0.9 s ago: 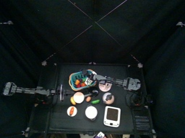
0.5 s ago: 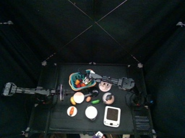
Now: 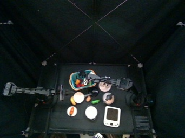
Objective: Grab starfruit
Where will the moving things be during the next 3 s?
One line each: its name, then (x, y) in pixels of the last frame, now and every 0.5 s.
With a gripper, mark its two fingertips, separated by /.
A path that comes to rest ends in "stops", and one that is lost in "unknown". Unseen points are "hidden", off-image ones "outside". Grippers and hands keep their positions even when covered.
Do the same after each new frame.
robot's right gripper: (86, 82)/(89, 78) (87, 83)/(90, 79) (89, 84)/(92, 79) (88, 83)/(90, 79) (85, 83)/(87, 79) (84, 79)/(86, 76) (82, 78)/(84, 74)

